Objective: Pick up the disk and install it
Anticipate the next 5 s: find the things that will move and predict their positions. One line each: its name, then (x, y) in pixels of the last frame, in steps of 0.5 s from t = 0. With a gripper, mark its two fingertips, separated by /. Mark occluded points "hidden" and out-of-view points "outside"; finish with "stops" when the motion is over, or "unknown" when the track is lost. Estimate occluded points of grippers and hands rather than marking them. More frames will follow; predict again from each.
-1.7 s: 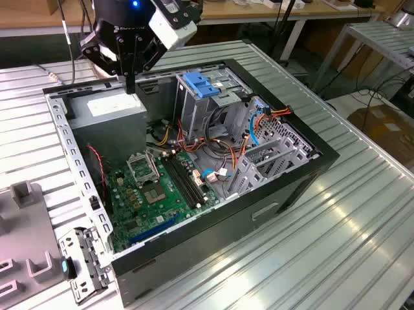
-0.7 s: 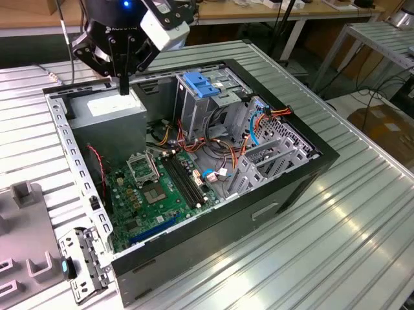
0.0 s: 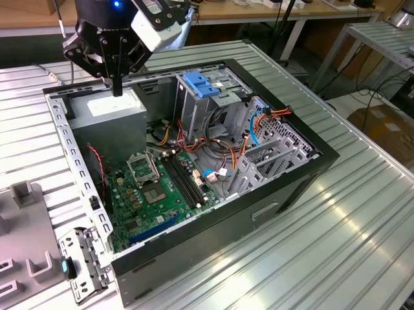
gripper: (120, 94)/(120, 94) (116, 95)/(115, 95) (110, 96)/(110, 97) (105, 98)/(105, 98) (102, 98)/(101, 98) (99, 99)/(98, 99) (95, 100)/(95, 100) (92, 100)/(92, 101) (85, 102)/(84, 102) (79, 103)/(79, 103) (72, 105)/(72, 105)

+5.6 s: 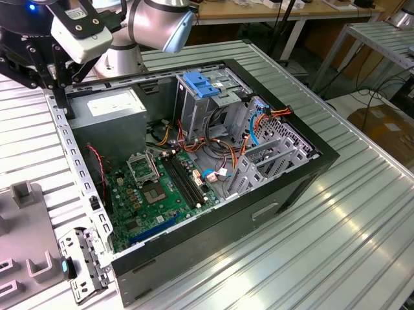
gripper: (67, 106)/(66, 106) (62, 107)/(61, 107) (55, 109)/(55, 109) (49, 110)/(48, 110) (43, 111)/(42, 111) (36, 113)/(35, 113) (25, 115)/(25, 115) (16, 117)/(15, 117) (2, 120)/(1, 121) outside outside

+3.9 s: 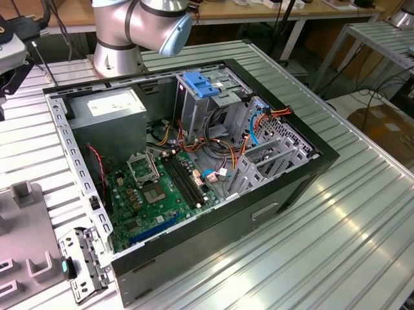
gripper: (5, 120)/(5, 120) outside outside outside outside outside outside outside outside outside outside

